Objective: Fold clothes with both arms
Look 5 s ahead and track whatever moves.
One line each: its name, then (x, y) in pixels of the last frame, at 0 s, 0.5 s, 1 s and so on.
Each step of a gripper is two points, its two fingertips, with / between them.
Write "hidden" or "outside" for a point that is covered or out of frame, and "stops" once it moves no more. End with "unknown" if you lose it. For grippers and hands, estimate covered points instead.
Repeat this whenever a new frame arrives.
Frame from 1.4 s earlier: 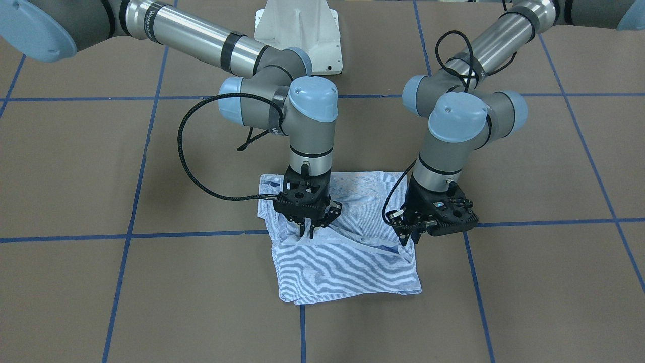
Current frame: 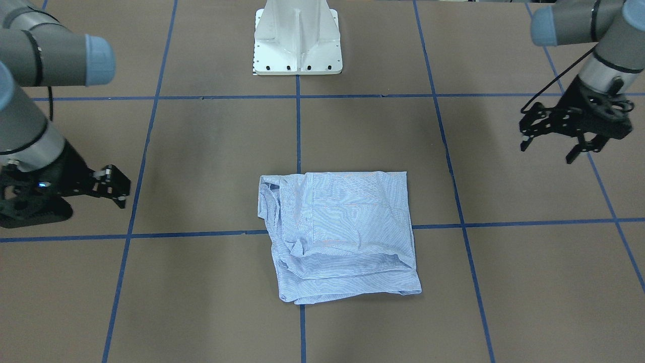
robot's left gripper: (564, 163)/(522, 151) outside/(612, 114) outside/(635, 100) outside/(631, 91) outside outside outside stops
robot's right gripper: (124, 206)/(73, 213) outside outside outside outside outside stops

